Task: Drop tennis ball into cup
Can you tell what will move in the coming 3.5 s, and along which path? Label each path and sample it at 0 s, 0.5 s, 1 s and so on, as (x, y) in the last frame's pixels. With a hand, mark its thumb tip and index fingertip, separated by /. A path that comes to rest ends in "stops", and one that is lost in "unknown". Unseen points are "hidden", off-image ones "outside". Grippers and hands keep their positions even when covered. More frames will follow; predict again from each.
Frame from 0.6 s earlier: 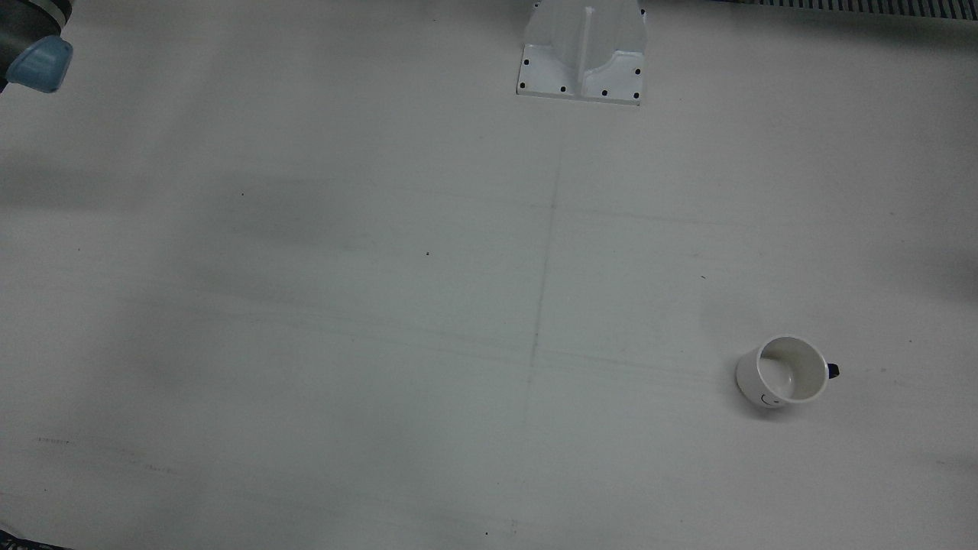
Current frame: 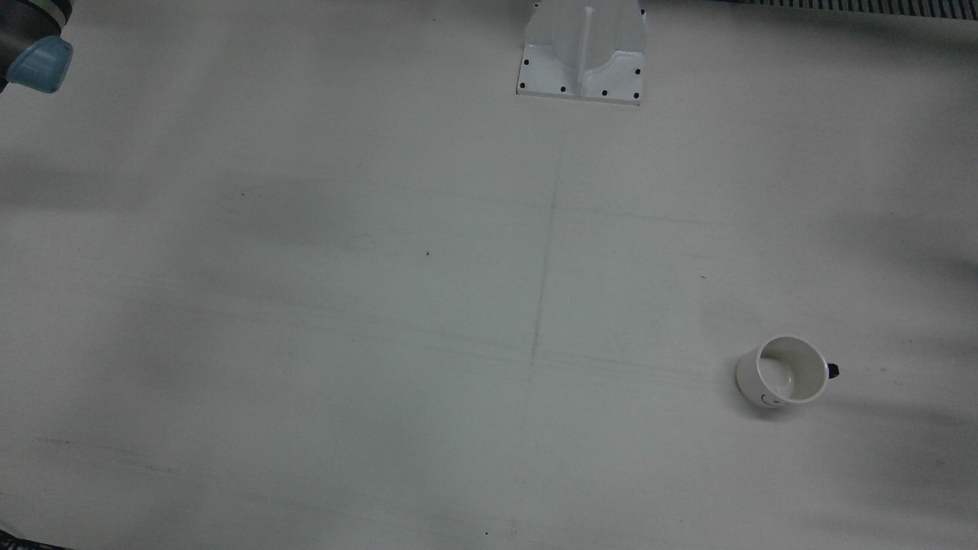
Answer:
yellow tennis ball: hidden hidden (802, 319) (805, 333) (808, 351) (812, 370) (800, 376) (782, 377)
robot hand: outside outside (758, 270)/(740, 371) (772, 282)/(755, 391) (791, 299)/(777, 420) (810, 315)/(798, 448) outside outside

